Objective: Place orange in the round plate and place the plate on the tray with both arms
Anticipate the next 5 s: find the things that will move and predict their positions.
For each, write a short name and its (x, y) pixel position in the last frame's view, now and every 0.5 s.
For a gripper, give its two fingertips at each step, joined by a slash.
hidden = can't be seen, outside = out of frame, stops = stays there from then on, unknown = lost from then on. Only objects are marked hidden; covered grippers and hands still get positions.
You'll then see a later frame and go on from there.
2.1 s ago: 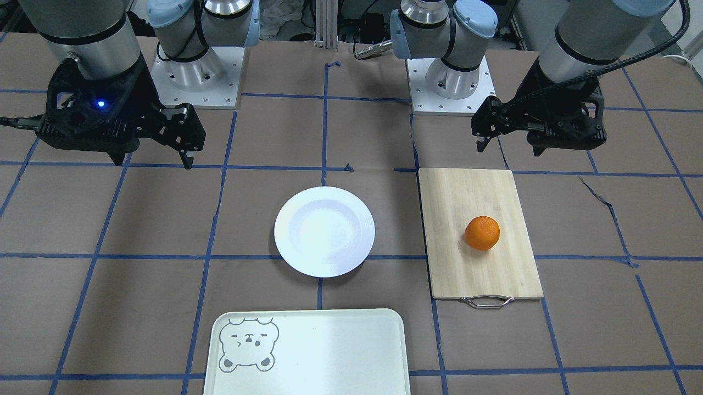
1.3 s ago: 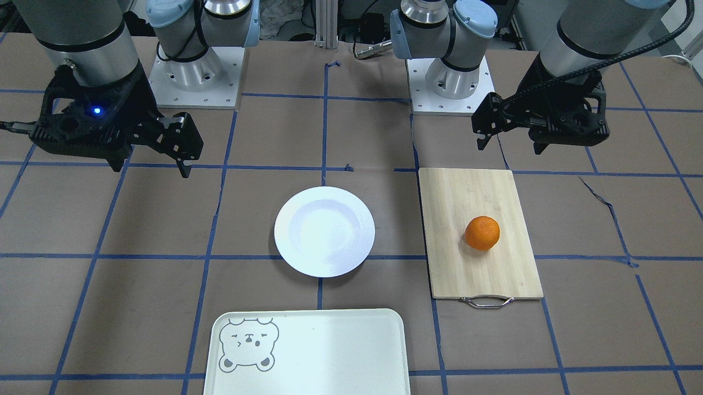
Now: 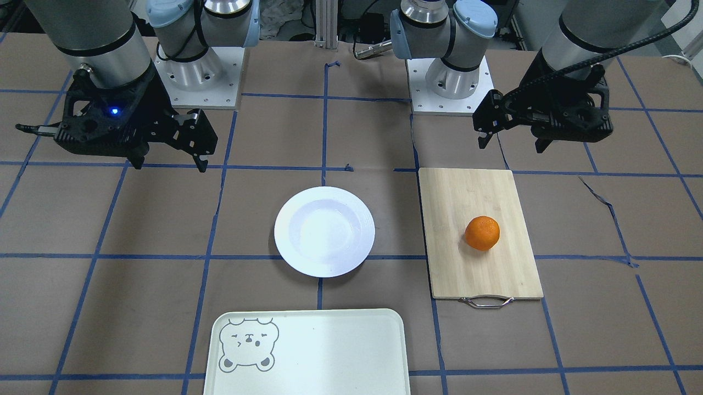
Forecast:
orange: (482, 233) (482, 233) (482, 233) (482, 233) (482, 233) (482, 232) (481, 232) (481, 231) (481, 230) (481, 230) (452, 227)
robot's left gripper: (535, 149)/(483, 145) (542, 161)/(490, 159) (540, 189)/(494, 190) (535, 216)/(495, 219) (515, 223)/(478, 226) (513, 230)/(476, 233) (507, 234)/(471, 238) (506, 234)/(471, 239) (503, 232)/(468, 237) (494, 230)/(466, 234) (483, 237)/(455, 242)

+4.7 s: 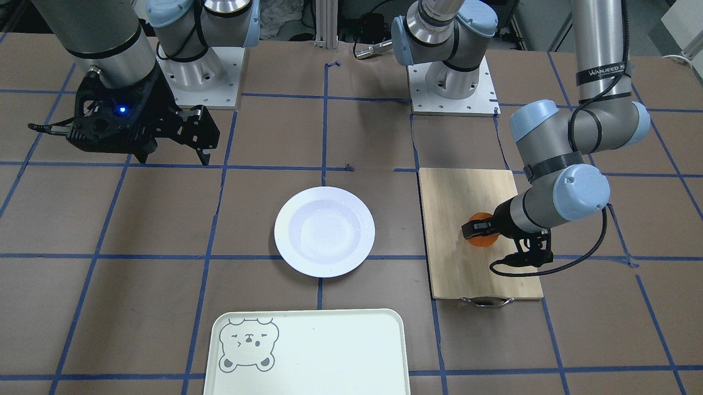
orange: (481, 229) (430, 225) (380, 222) (335, 219) (331, 227) (326, 234) stops
robot's left gripper: (492, 232)/(466, 235) (460, 241)/(431, 248) (383, 228)/(355, 237) (348, 216)/(320, 225) (342, 222)/(313, 234) (367, 230)/(328, 241) (458, 235)/(413, 244) (523, 192)/(477, 205) (540, 166)/(494, 180) (548, 152)/(500, 166) (549, 151)/(496, 158)
robot's right gripper: (205, 161)/(149, 159) (205, 161)/(149, 159) (205, 162)/(149, 160) (201, 163)/(144, 161) (201, 162)/(144, 159) (203, 163)/(147, 161) (211, 193)/(156, 191) (261, 224)/(218, 227) (284, 232)/(248, 237) (298, 228)/(264, 233) (306, 226)/(274, 231)

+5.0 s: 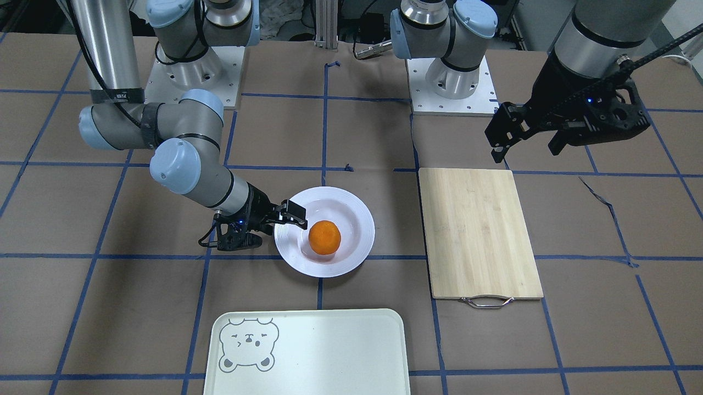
orange: (324, 237) (324, 237) (324, 237) (329, 236) (328, 261) (326, 291) (324, 320) (332, 353) (341, 386) (302, 382) (298, 370)
white round plate: (324, 232) (324, 232) (324, 232) (330, 232) (328, 257) (325, 287) (322, 317) (321, 341) (320, 364) stops
robot's right gripper: (306, 226)/(274, 231) (306, 230)/(278, 235) (305, 233)/(282, 236) (310, 231)/(291, 233) (302, 235)/(299, 235) (293, 251)/(291, 251) (289, 306)/(286, 306) (290, 366)/(287, 366) (284, 363)/(275, 362) (246, 351)/(201, 346) (205, 256)/(145, 257)

